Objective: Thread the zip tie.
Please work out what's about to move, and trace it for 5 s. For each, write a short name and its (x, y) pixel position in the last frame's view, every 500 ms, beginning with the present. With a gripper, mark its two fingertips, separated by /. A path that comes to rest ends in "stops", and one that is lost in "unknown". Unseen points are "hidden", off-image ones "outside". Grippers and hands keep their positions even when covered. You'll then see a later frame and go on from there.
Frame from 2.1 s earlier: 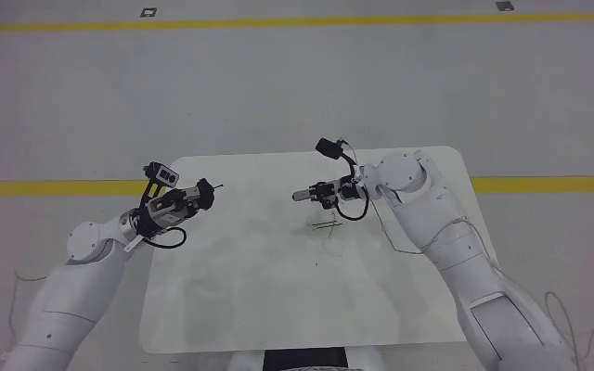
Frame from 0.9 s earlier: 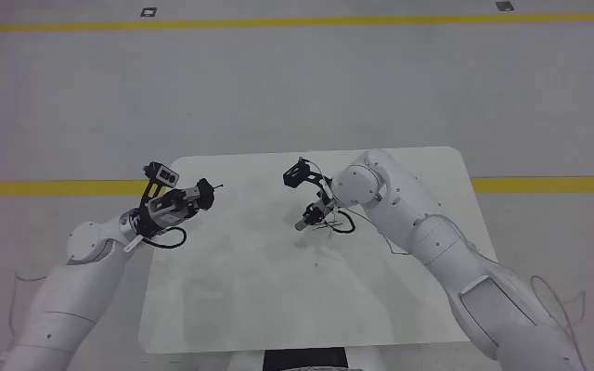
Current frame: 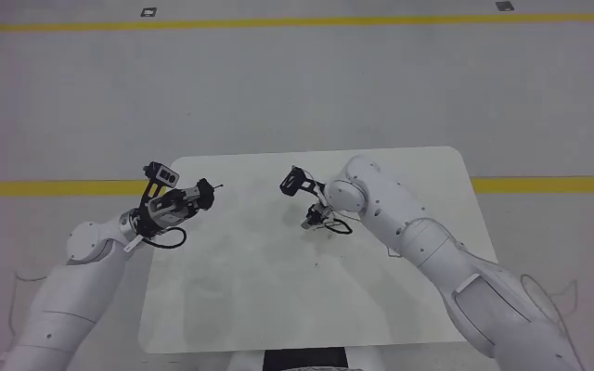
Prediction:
black zip tie: (326, 224) (326, 224) (326, 224) (326, 224) (326, 224) (324, 224) (321, 219) (320, 214) (316, 210) (314, 196) (299, 184)
robot's right gripper: (302, 229)/(327, 193) (308, 236)/(331, 196) (313, 233)/(333, 198) (319, 225)/(326, 211) (321, 227)/(327, 217) (322, 226)/(326, 220) (325, 219)/(325, 219) (326, 217)/(326, 216) (321, 215)/(321, 214) (315, 197)/(315, 197) (310, 197)/(311, 197)

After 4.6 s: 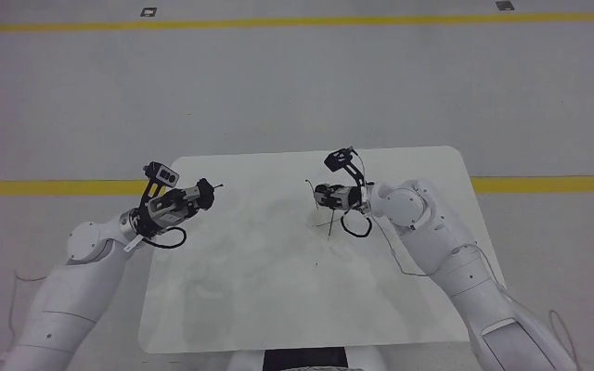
black zip tie: (314, 193) (295, 182) (276, 171) (265, 165) (261, 163) (256, 162) (258, 161) (262, 162) (262, 164) stops
black zip tie: (209, 189) (221, 187) (233, 184) (240, 183) (244, 183) (248, 184) stops
robot's left gripper: (213, 188)/(212, 188) (216, 188)/(216, 188) (235, 183)/(235, 183) (242, 181)/(241, 181) (251, 180)/(251, 180) stops
robot's right gripper: (313, 196)/(314, 196) (303, 190)/(303, 190) (271, 165)/(272, 165) (267, 166)/(267, 165) (252, 165)/(252, 164) (254, 162)/(255, 162) (257, 160)/(258, 160) (262, 161)/(262, 160) (262, 163)/(262, 163) stops

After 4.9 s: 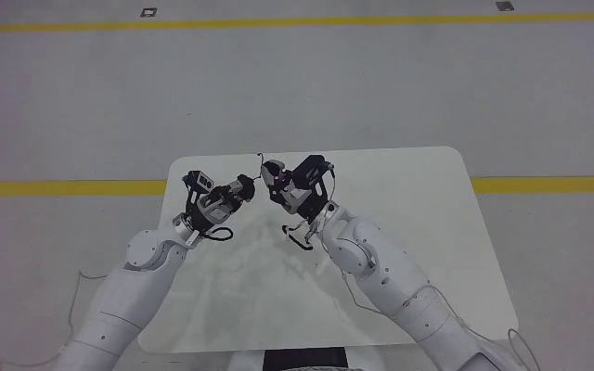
black zip tie: (262, 167) (261, 168) (261, 170) (259, 169) (257, 169) (253, 170) (253, 170) (253, 170) (253, 170) (253, 169) (248, 165)
robot's right gripper: (261, 166)/(261, 166) (262, 169)/(263, 168) (260, 170)/(260, 169) (259, 168)/(260, 168) (251, 180)/(280, 157) (267, 182)/(298, 159) (266, 185)/(283, 172) (260, 181)/(268, 175) (258, 179)/(266, 173) (263, 178)/(263, 178) (268, 178)/(275, 173)

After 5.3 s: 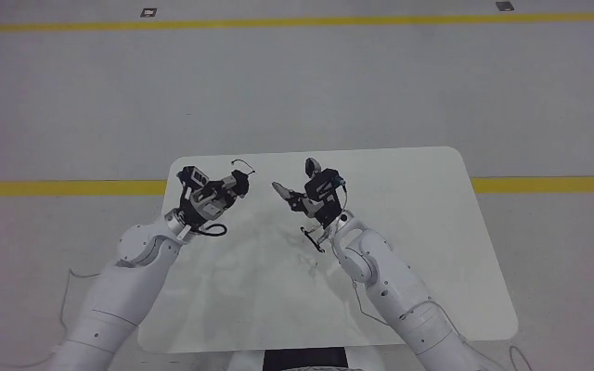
black zip tie: (245, 163) (232, 155) (232, 155) (232, 155) (232, 155) (232, 155) (232, 155) (233, 157) (236, 161) (240, 165) (246, 170)
robot's right gripper: (272, 186)/(308, 161) (270, 191)/(314, 161) (263, 195)/(308, 156) (255, 195)/(300, 153) (252, 185)/(278, 159) (246, 179)/(263, 163) (244, 178)/(255, 166) (242, 177)/(252, 167) (248, 171)/(248, 171) (255, 171)/(255, 171) (260, 173)/(261, 172)

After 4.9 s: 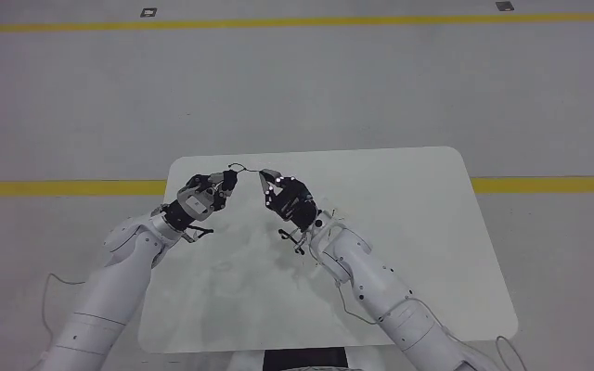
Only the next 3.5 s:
black zip tie: (245, 169) (251, 173) (259, 174) (263, 174) (246, 184) (244, 189) (242, 191) (239, 192)
robot's right gripper: (259, 172)/(259, 172) (264, 174)/(264, 174) (271, 176)/(271, 175) (276, 176)/(276, 176) (301, 173)/(335, 153) (308, 174)/(358, 152) (344, 160)/(388, 153) (344, 160)/(388, 153)

